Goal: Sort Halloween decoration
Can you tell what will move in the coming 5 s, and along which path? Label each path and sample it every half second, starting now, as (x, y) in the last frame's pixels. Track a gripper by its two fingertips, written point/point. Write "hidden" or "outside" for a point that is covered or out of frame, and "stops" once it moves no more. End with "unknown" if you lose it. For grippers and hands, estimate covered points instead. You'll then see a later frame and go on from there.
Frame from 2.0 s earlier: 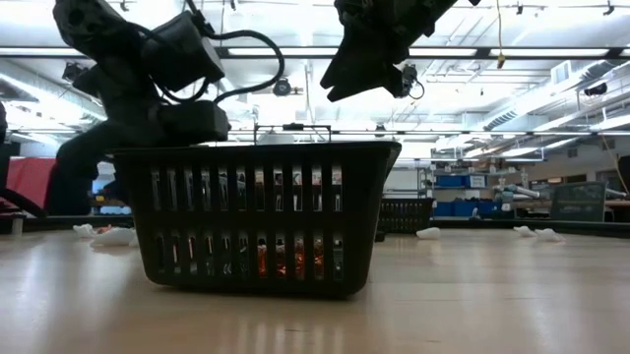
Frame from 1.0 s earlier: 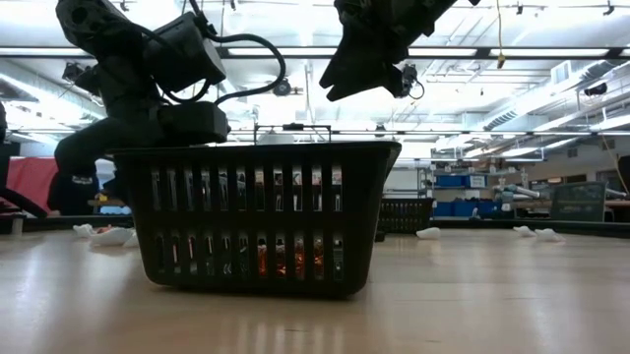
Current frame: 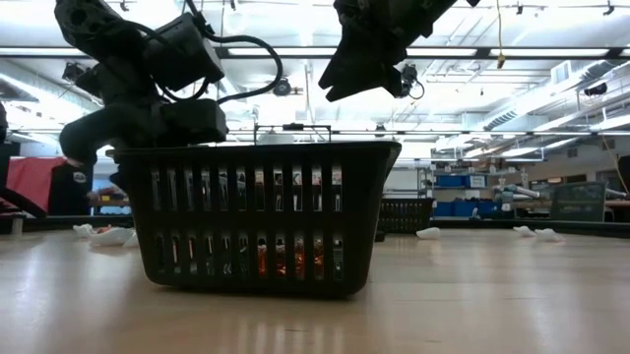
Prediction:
black slotted basket: (256, 216) (256, 216) (256, 216) (256, 216) (257, 216) (263, 217) (268, 217) stops
robot's left gripper: (185, 234)/(176, 233) (197, 224)/(190, 220) (203, 224)/(196, 222) (207, 223)/(201, 220) (209, 221)/(203, 217) (216, 219)/(211, 214) (217, 218)/(213, 214) (235, 211)/(234, 206) (242, 206)/(241, 201) (249, 199)/(249, 192) (251, 185)/(250, 175)
robot's right gripper: (321, 86)/(328, 98) (320, 85)/(327, 97) (320, 84)/(327, 96) (279, 139)/(286, 149) (228, 205)/(237, 209) (226, 183)/(236, 190) (244, 200)/(249, 203) (248, 203)/(250, 201) (251, 208)/(252, 200) (248, 206)/(249, 198) (250, 183)/(252, 176)

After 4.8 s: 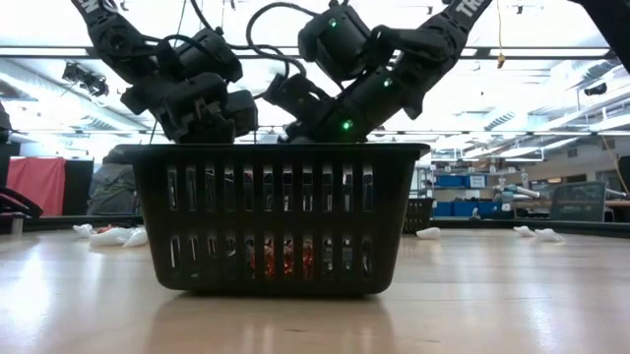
shiny orange pumpkin: hidden (272, 134) hidden hidden (270, 256) stops
robot's left gripper: (249, 194)/(248, 186) (260, 159)/(257, 146) (271, 102)/(265, 83) (236, 162)/(226, 142) (249, 156)/(228, 117) (200, 145)/(186, 125) (209, 118)/(203, 104) (177, 134)/(175, 122) (125, 182)/(120, 178) (125, 218)/(111, 220) (117, 240)/(107, 244)
robot's right gripper: (246, 195)/(248, 187) (259, 149)/(259, 145) (278, 59)/(274, 71) (301, 106)/(294, 119) (298, 101)/(296, 117) (283, 76)/(289, 97) (270, 69)/(276, 84) (308, 90)/(313, 103) (323, 82)/(324, 92) stops

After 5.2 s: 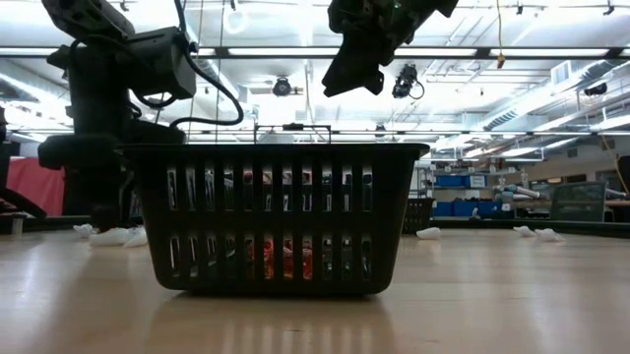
shiny orange pumpkin: (104, 233) (90, 234) (58, 235) (58, 235) (58, 235) (56, 235) (45, 233) (39, 232) (53, 227) (72, 220) hidden
robot's left gripper: (114, 241)/(106, 245) (118, 238)/(115, 239) (128, 225)/(129, 224) (84, 224)/(96, 219) (76, 213)/(86, 212) (59, 226)/(71, 225) (37, 230)/(54, 230) (31, 239)/(42, 240) (32, 240)/(39, 241) (56, 233)/(62, 232) (123, 192)/(133, 180)
robot's right gripper: (324, 83)/(325, 93) (324, 83)/(325, 92) (339, 62)/(341, 70) (339, 63)/(341, 71) (338, 62)/(339, 69) (336, 60)/(337, 68) (335, 60)/(337, 67) (334, 58)/(336, 66) (333, 57)/(335, 65) (333, 57)/(335, 65) (339, 67)/(341, 74)

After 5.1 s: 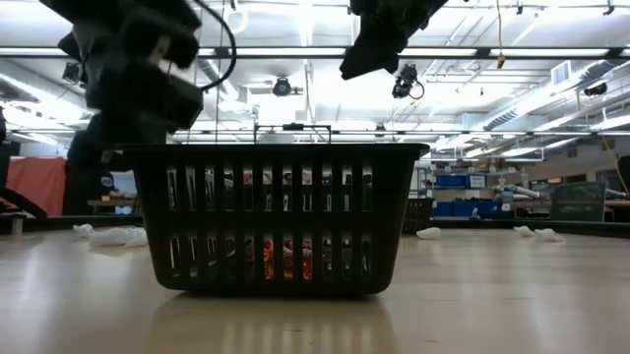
shiny orange pumpkin: hidden (222, 98) (279, 130) (299, 252) stops
robot's left gripper: (145, 172)/(155, 155) (223, 111)/(228, 83) (281, 180)/(285, 154) (315, 202)/(321, 175) (297, 83)/(293, 58) (198, 132)/(199, 114) (169, 146)/(173, 132) (160, 143)/(164, 130) (158, 142)/(162, 129) (157, 143)/(160, 130) (161, 139)/(165, 127)
robot's right gripper: (341, 70)/(342, 77) (338, 79)/(343, 88) (335, 69)/(342, 78) (339, 55)/(347, 66) (355, 82)/(363, 93) (363, 180)/(375, 186) (355, 223)/(374, 227) (353, 227)/(376, 232) (353, 229)/(371, 233) (363, 235)/(368, 237) (349, 194)/(353, 196)

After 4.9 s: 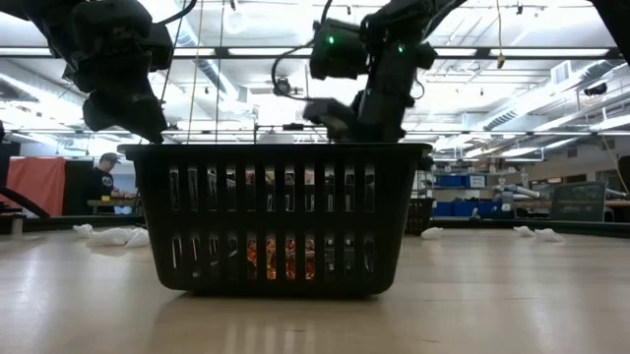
white ghost decoration: (431, 233) (431, 233) (431, 233) (431, 233) (431, 233) (431, 233) (431, 233) (431, 233) (427, 233) (421, 233) (415, 232)
robot's left gripper: (160, 140)/(163, 128) (162, 139)/(166, 126) (171, 142)/(178, 130) (176, 142)/(183, 130) stops
robot's right gripper: (350, 204)/(354, 206) (349, 158)/(352, 159) (377, 198)/(380, 199) (381, 209)/(390, 211) (368, 175)/(379, 180) (394, 155)/(406, 162) (435, 188)/(455, 196) (419, 225)/(439, 232) (422, 233)/(443, 238) (422, 243)/(437, 246) (422, 240)/(427, 242)

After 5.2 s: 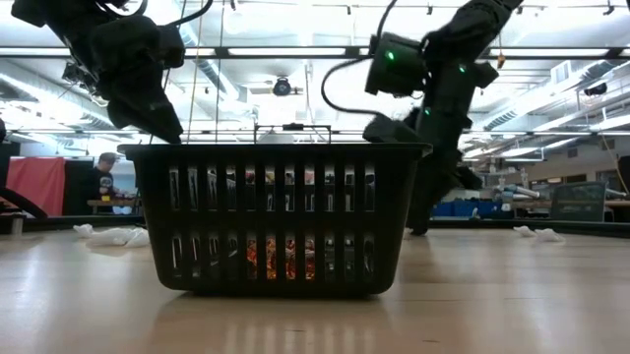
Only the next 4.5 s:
robot's left gripper: (178, 141)/(179, 132) (179, 140)/(181, 130) (179, 140)/(183, 129) (180, 139)/(185, 127) (184, 136)/(188, 124) (190, 131)/(196, 119) (191, 129)/(197, 115) (192, 128)/(198, 114) (186, 132)/(192, 117) (137, 173)/(134, 164)
robot's right gripper: (402, 226)/(407, 228) (388, 211)/(396, 214) (388, 217)/(406, 223) (387, 232)/(404, 239) (394, 243)/(409, 249) (398, 245)/(409, 249) (394, 241)/(404, 245) (368, 221)/(378, 226) (360, 217)/(367, 222) (353, 213)/(366, 221)

